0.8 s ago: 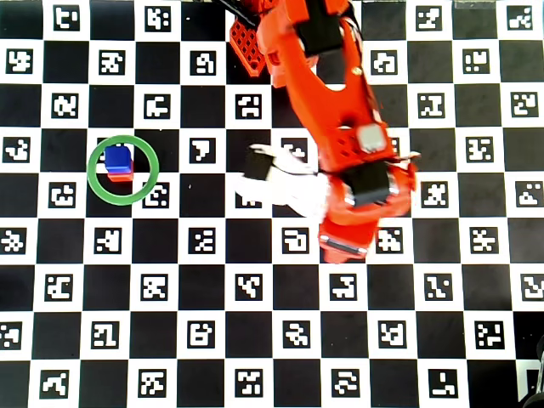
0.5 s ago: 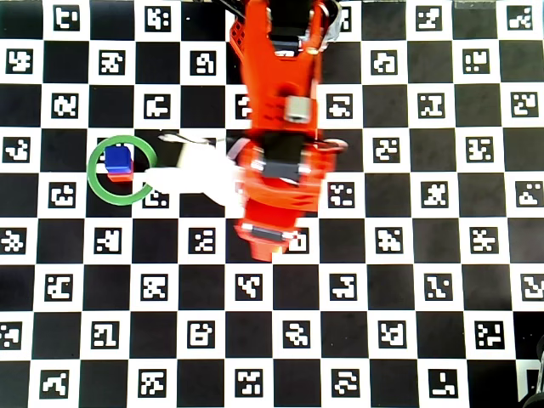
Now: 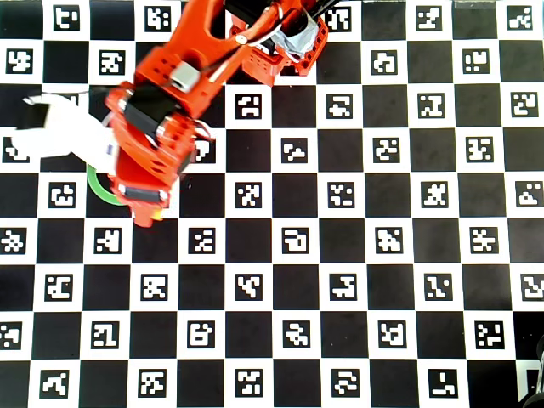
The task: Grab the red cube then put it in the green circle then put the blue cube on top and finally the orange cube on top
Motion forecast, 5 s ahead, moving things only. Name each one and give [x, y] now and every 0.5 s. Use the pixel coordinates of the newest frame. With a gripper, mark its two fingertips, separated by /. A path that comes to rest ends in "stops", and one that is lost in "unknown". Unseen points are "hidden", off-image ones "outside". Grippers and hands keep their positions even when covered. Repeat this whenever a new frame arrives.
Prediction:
orange cube: [151, 206] [114, 161] [111, 157] [107, 153] [119, 149] [119, 150] [115, 152] stops
red robot gripper: [145, 223]/[151, 196] [108, 182]/[113, 152] [105, 178]/[110, 148] [102, 175]/[106, 145] [114, 170]/[118, 140] [114, 171]/[118, 141] [110, 173]/[115, 143] [109, 174]/[114, 144] [109, 182]/[114, 145] [107, 197]/[113, 143] [111, 205]/[117, 140]

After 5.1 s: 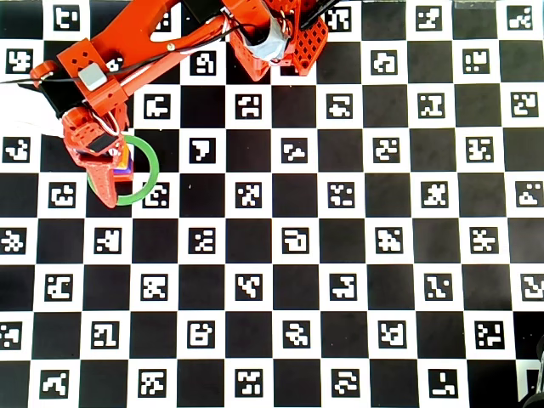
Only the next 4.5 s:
red robot gripper: [112, 207]/[118, 139] [110, 206]/[116, 140] [104, 212]/[116, 150] [153, 198]/[164, 156] [223, 169]/[225, 155] [262, 147]/[259, 139] [269, 149]/[264, 144] [271, 150]/[266, 149] stops

